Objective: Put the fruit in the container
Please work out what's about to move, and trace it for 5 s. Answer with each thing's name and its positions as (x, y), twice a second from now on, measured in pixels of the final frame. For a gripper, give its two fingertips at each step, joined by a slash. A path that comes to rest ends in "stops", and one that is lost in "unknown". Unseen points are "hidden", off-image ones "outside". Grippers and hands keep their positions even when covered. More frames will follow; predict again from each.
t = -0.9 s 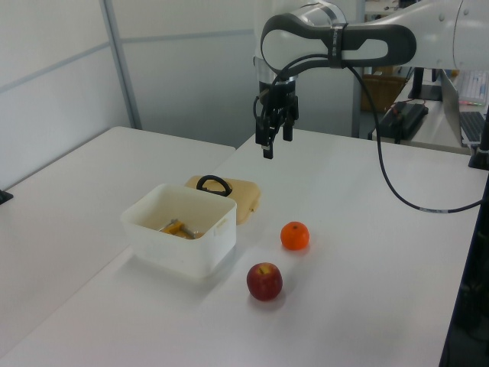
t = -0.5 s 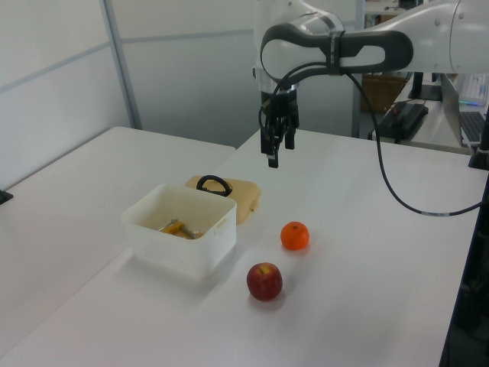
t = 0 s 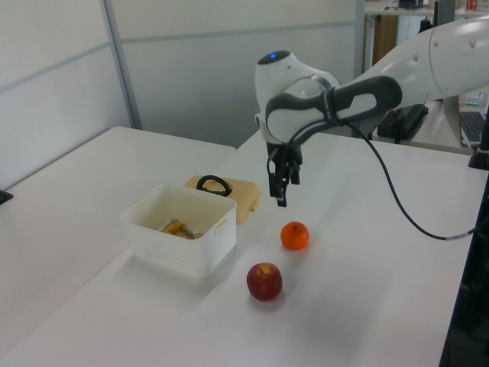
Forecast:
orange: (295, 236) (295, 236) (295, 236) (292, 231) (271, 202) (230, 191) (211, 220) (209, 232) stops
gripper: (295, 184)/(282, 205) (304, 207)/(294, 231) (302, 221)/(292, 246) (301, 226)/(292, 248) (280, 189)/(266, 207) (240, 176)/(218, 187) (219, 202)/(194, 213) (232, 194)/(204, 211) (261, 222)/(239, 245) (273, 262)/(256, 290) (272, 271)/(258, 298)

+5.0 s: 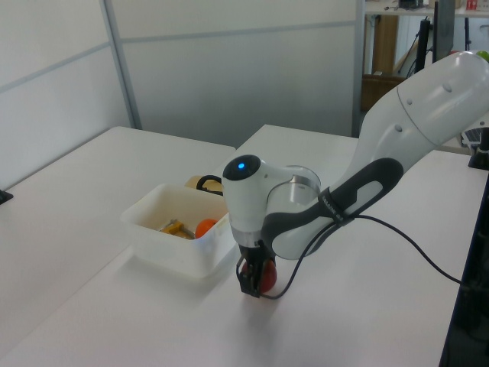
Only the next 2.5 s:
red apple: (259, 275) (224, 207) (209, 200) (201, 241) (199, 249) (199, 249)
gripper: (270, 269)/(256, 296) (235, 205)/(212, 222) (223, 201)/(197, 214) (221, 194)/(191, 207) (260, 196)/(237, 215) (282, 176)/(261, 195)

